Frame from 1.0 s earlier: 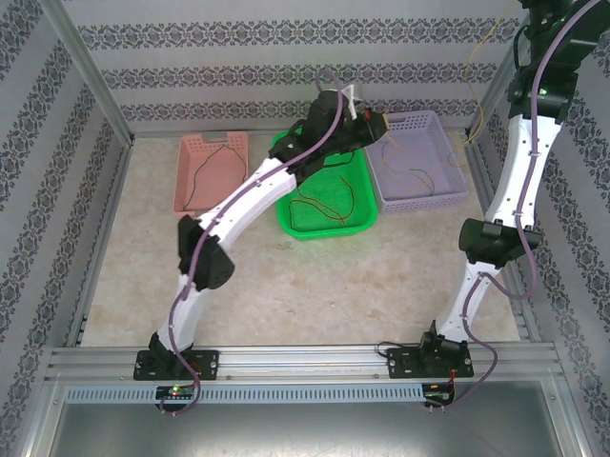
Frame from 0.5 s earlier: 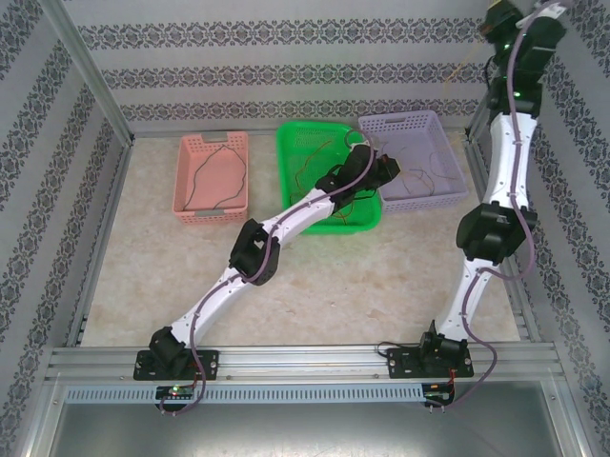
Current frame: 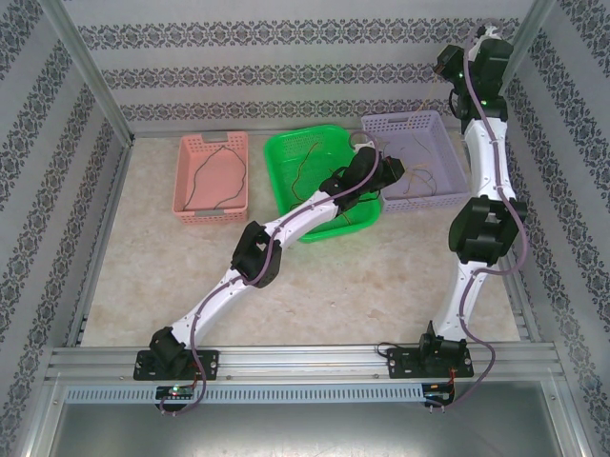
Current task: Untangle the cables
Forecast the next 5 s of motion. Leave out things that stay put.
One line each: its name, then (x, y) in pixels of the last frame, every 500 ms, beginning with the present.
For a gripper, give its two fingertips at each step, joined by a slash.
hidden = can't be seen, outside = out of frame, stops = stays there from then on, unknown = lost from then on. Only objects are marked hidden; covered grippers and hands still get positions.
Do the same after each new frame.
yellow cable: (412, 154) (411, 163) (410, 171) stops
robot's left gripper: (398, 166)/(400, 165) (389, 172)/(407, 163) (365, 143)/(388, 132) (327, 144)/(352, 133) (300, 173)/(325, 164) (246, 185)/(269, 172) (204, 248)/(227, 233) (192, 263)/(224, 247) (151, 250)/(187, 241) (168, 224)/(200, 219) (173, 219)/(206, 216)
robot's right gripper: (447, 51)/(448, 51) (453, 56)/(453, 56) (466, 37)/(466, 38) (457, 52)/(457, 52) (444, 55)/(457, 67) (433, 79)/(450, 89) (411, 223)/(428, 234) (407, 234)/(442, 247) (406, 239)/(441, 243) (398, 214)/(431, 216) (402, 204)/(435, 207)

